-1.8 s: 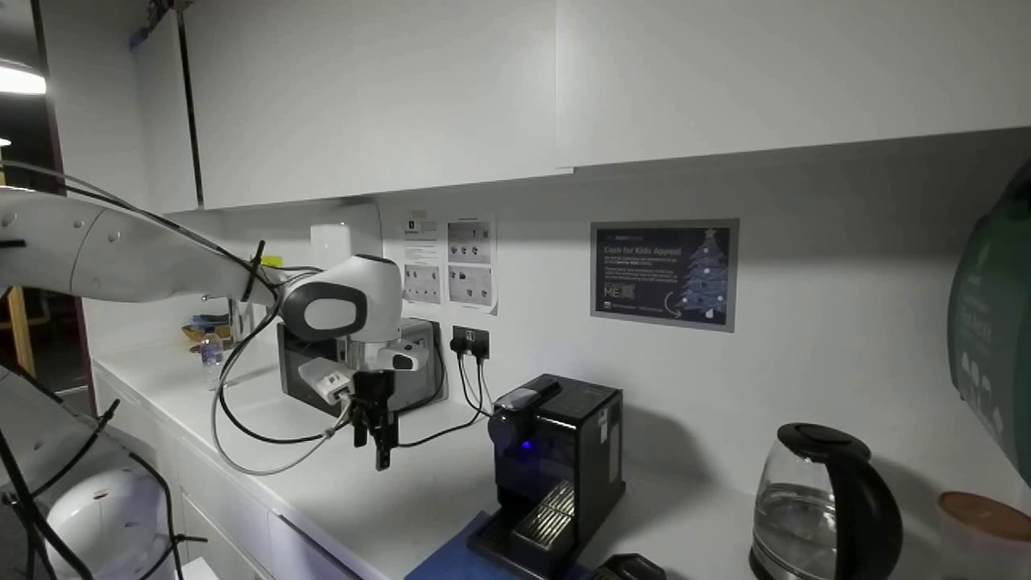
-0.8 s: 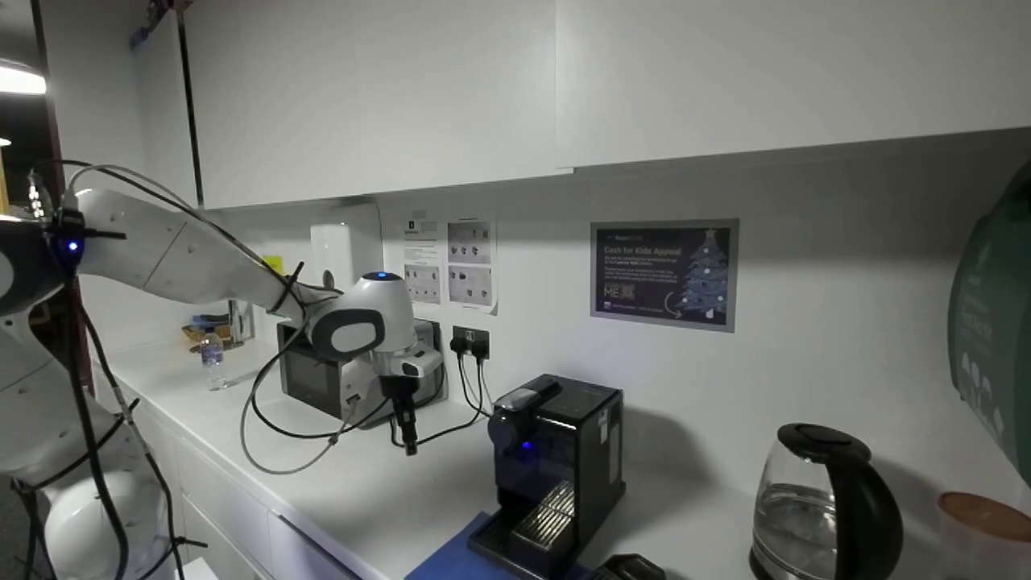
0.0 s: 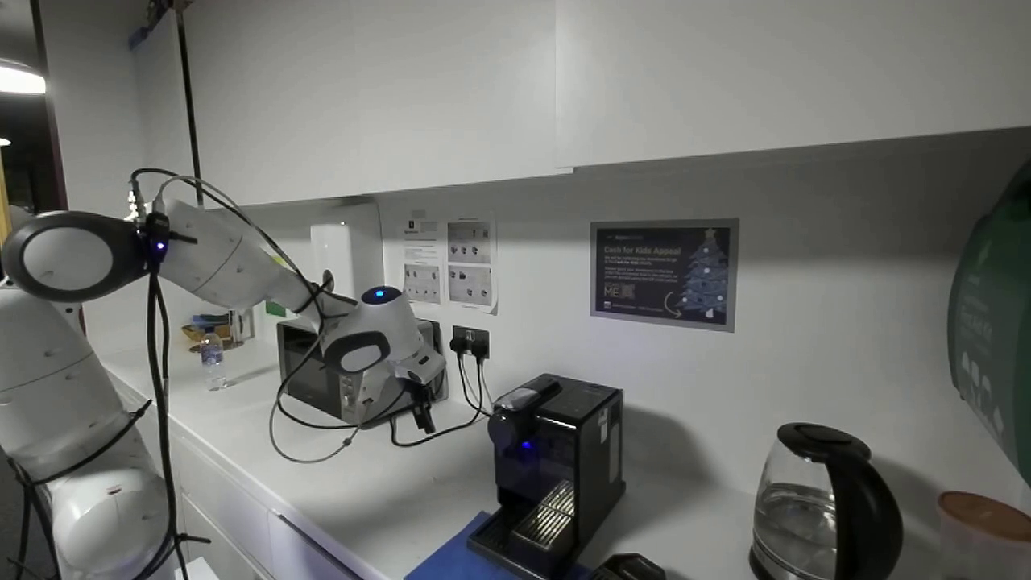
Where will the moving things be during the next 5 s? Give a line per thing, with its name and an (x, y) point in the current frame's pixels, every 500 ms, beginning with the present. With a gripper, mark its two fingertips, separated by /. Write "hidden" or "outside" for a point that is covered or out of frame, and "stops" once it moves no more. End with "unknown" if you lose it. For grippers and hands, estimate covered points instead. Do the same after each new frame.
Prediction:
gripper: (432, 431)/(432, 402) (439, 410)/(442, 379) (448, 392)/(449, 362) (461, 377)/(460, 348) (462, 370)/(461, 341) (461, 369)/(459, 341) (461, 364)/(458, 336) (462, 355)/(457, 330) (461, 350)/(460, 341) stops

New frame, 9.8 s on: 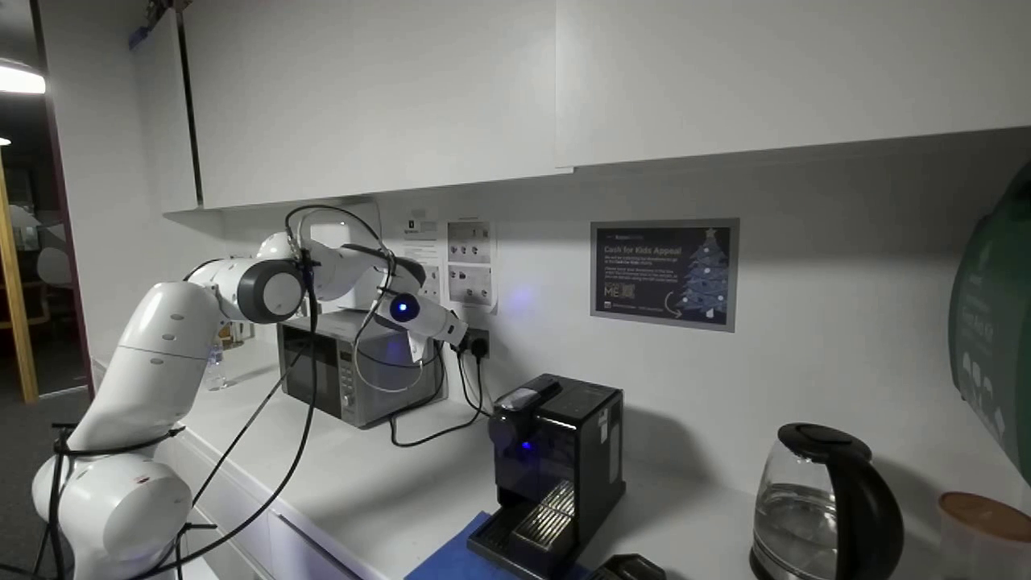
gripper: (465, 338)/(465, 338) (466, 339)/(466, 339) (467, 339)/(467, 339) (468, 340)/(468, 339) (470, 352)/(470, 351) (470, 355)/(470, 355) (470, 356)/(470, 356) (473, 356)/(473, 356) (470, 350)/(470, 349) (456, 378)/(456, 378) (456, 369)/(456, 369)

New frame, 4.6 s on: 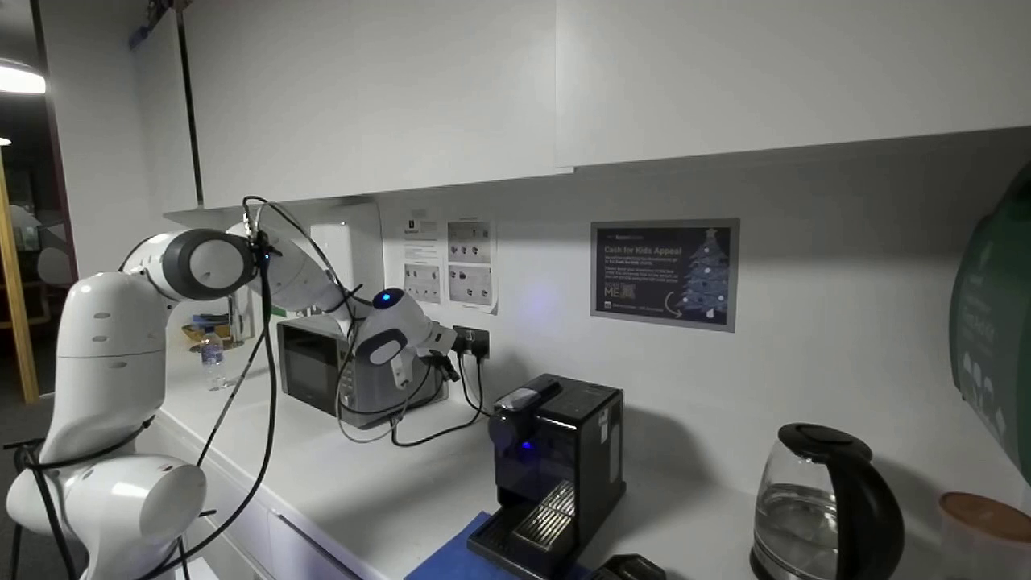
gripper: (456, 379)/(456, 378) (451, 367)/(451, 367) (408, 360)/(408, 360) (386, 371)/(386, 371) (370, 378)/(370, 378) (356, 374)/(356, 374) (334, 375)/(334, 375) (323, 374)/(323, 374) stops

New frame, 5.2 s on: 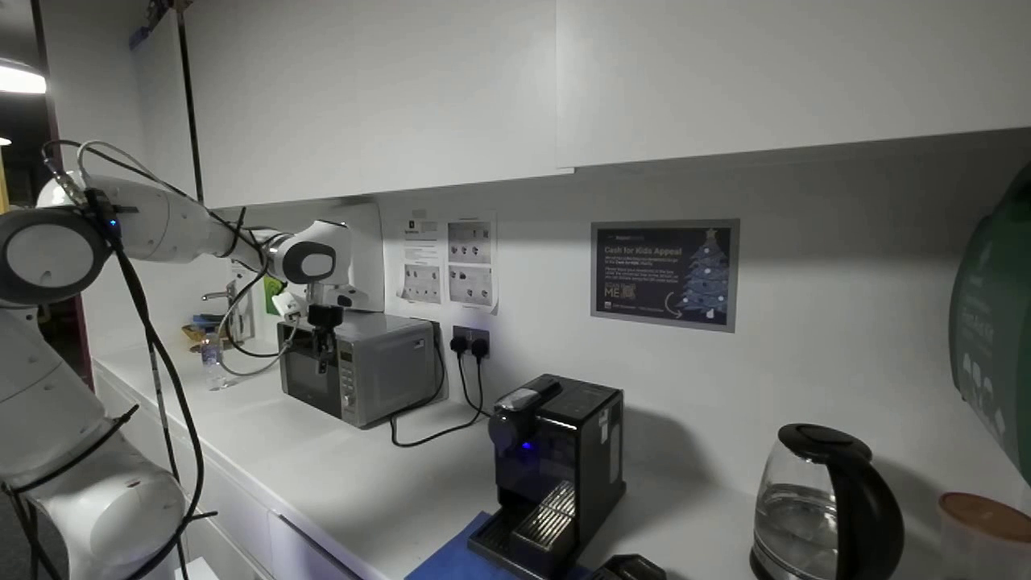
gripper: (322, 375)/(322, 375) (322, 375)/(322, 375) (322, 375)/(322, 375) (320, 379)/(317, 375) (306, 386)/(302, 377) (306, 389)/(299, 381) (316, 393)/(306, 386) (329, 388)/(318, 380) (327, 385)/(315, 377) (323, 386)/(316, 382) (321, 386)/(321, 386)

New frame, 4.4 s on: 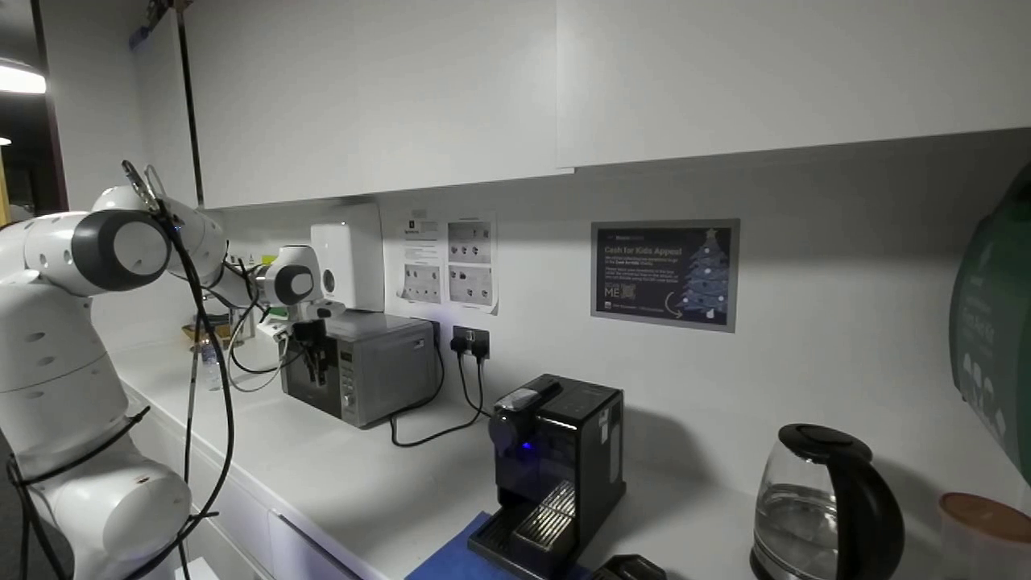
gripper: (323, 386)/(316, 381) (321, 385)/(321, 385) (322, 386)/(322, 386) (319, 392)/(319, 392) (319, 398)/(319, 398) (321, 398)/(321, 398) (321, 398)/(321, 398) (324, 398)/(324, 398) (332, 397)/(331, 397) (336, 397)/(336, 397) (340, 394)/(339, 394)

